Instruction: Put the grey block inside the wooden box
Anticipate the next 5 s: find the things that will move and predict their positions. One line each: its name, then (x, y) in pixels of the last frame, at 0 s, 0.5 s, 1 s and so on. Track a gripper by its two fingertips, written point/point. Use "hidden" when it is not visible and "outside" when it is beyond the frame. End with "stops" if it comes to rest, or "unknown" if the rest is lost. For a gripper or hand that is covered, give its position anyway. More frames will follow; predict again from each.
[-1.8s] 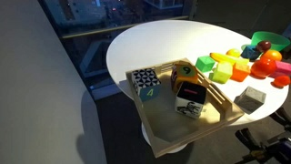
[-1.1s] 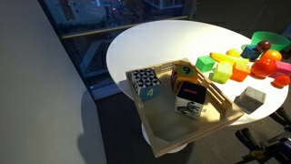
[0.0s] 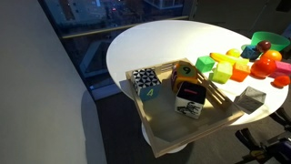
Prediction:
gripper: outside/(284, 12) outside/(273, 39) outside/(279, 60) outside/(285, 66) outside/(284, 66) outside/(278, 77) (281, 77)/(266, 88) (273, 82)/(259, 94) (265, 86)/(254, 101) (261, 91)/(253, 105) (258, 94)/(252, 103)

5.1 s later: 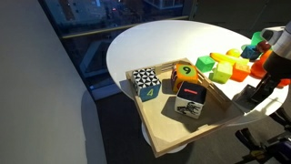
grey block: (248, 99) (245, 91) (235, 82) (224, 78) (215, 83) (207, 89) (205, 98) (208, 109) stops
black and white cube with number 1: (191, 100) (191, 100) (191, 100) (190, 100) (186, 101) (181, 103) (178, 103) stops
gripper: (258, 94)/(252, 103) (254, 88)/(248, 97) (244, 78)/(237, 86) (235, 74)/(227, 82) (224, 79)/(216, 88) (216, 84)/(208, 94) (216, 83)/(202, 98) (219, 78)/(203, 93) (229, 73)/(211, 86) (241, 68)/(222, 79) (263, 60)/(242, 71)

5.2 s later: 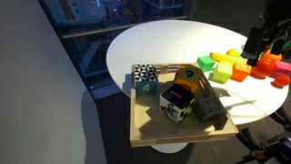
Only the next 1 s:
gripper: (275, 55)/(253, 65) outside/(274, 48) outside

